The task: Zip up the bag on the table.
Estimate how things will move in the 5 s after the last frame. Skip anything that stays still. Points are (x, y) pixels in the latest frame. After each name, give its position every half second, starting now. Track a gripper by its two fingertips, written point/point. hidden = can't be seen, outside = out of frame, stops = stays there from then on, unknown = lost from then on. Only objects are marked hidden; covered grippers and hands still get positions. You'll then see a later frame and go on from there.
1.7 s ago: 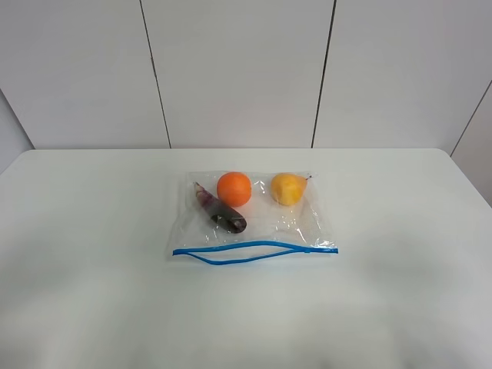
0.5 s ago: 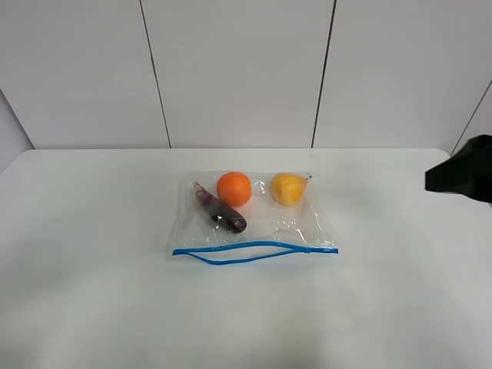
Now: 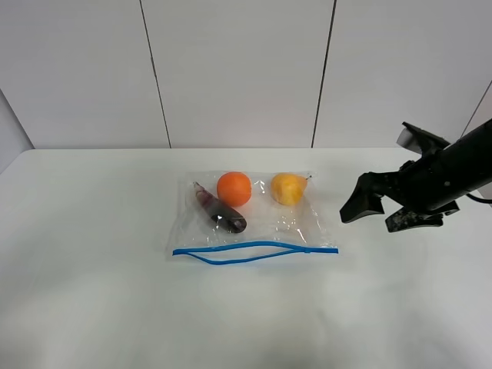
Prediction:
clear zip bag with blue zipper: (253, 216) (253, 216) (253, 216) (253, 216) (252, 215) (252, 215) (251, 215) (253, 213) (257, 199) (258, 183) (262, 178)
purple eggplant: (221, 211) (221, 211) (221, 211) (221, 211) (220, 210) (220, 208) (219, 207) (221, 207) (226, 201) (231, 190) (234, 185)
round orange: (234, 189) (234, 189) (234, 189) (234, 189) (234, 188) (234, 187) (234, 187) (235, 186) (240, 183) (249, 182) (255, 184)
yellow pear: (288, 189) (288, 189) (288, 189) (288, 189) (289, 189) (289, 189) (289, 190) (291, 190) (294, 189) (298, 191) (302, 199)
right gripper: (342, 218)/(387, 227) (341, 221)/(376, 238) (337, 226)/(363, 249) (318, 232)/(341, 253) (306, 235)/(326, 256) (308, 242)/(322, 258) (313, 250)/(318, 258) (314, 245)/(317, 251) (314, 212)/(317, 218) (317, 183)/(319, 189) (317, 175)/(320, 181)

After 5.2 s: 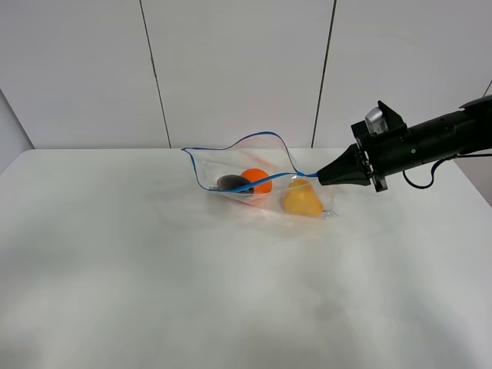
clear zip bag with blue zipper: (262, 178) (263, 179) (263, 179) (264, 181) (265, 181) (265, 181) (265, 181) (265, 182) (266, 182) (273, 178) (280, 176)
purple eggplant: (234, 185) (234, 185) (234, 185) (235, 187) hidden hidden hidden hidden hidden hidden (258, 171)
round orange: (255, 184) (255, 184) (255, 184) hidden hidden hidden hidden hidden hidden (265, 182) (270, 178)
yellow pear: (302, 199) (302, 199) (302, 199) (303, 199) (303, 199) (303, 199) (303, 199) (304, 200) (305, 200) (311, 196) (316, 191)
left gripper: outside (166, 108)/(165, 121) (246, 132)/(243, 141) (293, 158)/(292, 180) (304, 172)/(304, 209) (307, 176)/(308, 209) (310, 178)/(311, 205) (311, 185)/(311, 191) (311, 185)/(311, 189) (296, 172)/(296, 175) (275, 160)/(275, 163)
right gripper: (317, 175)/(320, 181) (319, 177)/(321, 184) (319, 178)/(321, 184) (321, 181)/(324, 188) (323, 183)/(325, 191) (323, 183)/(325, 191) (323, 183)/(325, 191) (323, 183)/(325, 191) (324, 182)/(326, 190) (331, 178)/(333, 186) (340, 176)/(342, 183)

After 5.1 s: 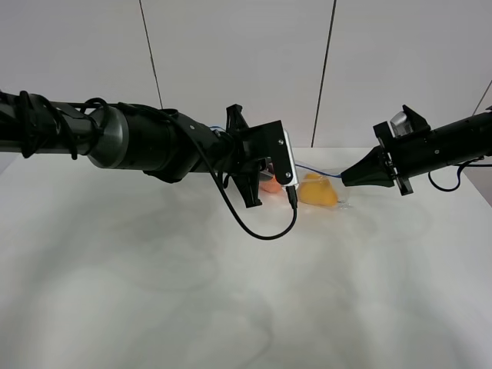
left gripper: (272, 158)/(272, 161) (245, 150)/(245, 153) (224, 146)/(224, 149) (212, 143)/(211, 147) (206, 139)/(204, 151) (191, 131)/(193, 149) (167, 124)/(169, 136) (156, 128)/(151, 135) (134, 149)/(114, 153) (112, 170)/(78, 170) outside
right gripper: (341, 175)/(344, 183) (341, 175)/(344, 183) (340, 174)/(343, 181) (340, 174)/(343, 182) (344, 179)/(347, 187) (345, 181)/(348, 188) stops

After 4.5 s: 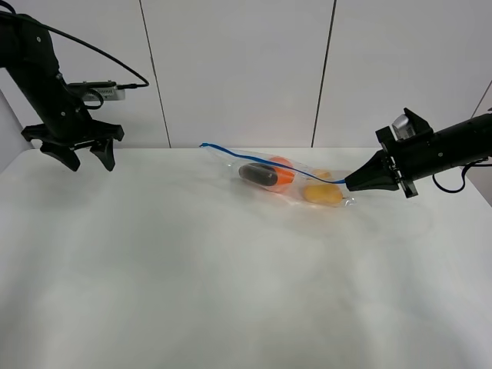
clear zip bag with blue zipper: (284, 177) (283, 178) (283, 179) (283, 180) (277, 210) (275, 221) stops
purple eggplant: (258, 174) (258, 175) (257, 177) (257, 178) (249, 194) (246, 199) stops
round orange: (278, 174) (278, 174) (278, 174) (278, 174) (272, 185) (271, 189) stops
yellow pear: (322, 190) (322, 190) (322, 190) (322, 190) (320, 199) stops
right gripper: (345, 181)/(348, 188) (344, 180)/(351, 191) (342, 179)/(353, 193) (341, 178)/(355, 195) (351, 180)/(379, 198) (393, 190)/(440, 199) (422, 195)/(479, 196) (427, 191)/(488, 189) (425, 225)/(486, 218) (460, 312)/(490, 317) outside

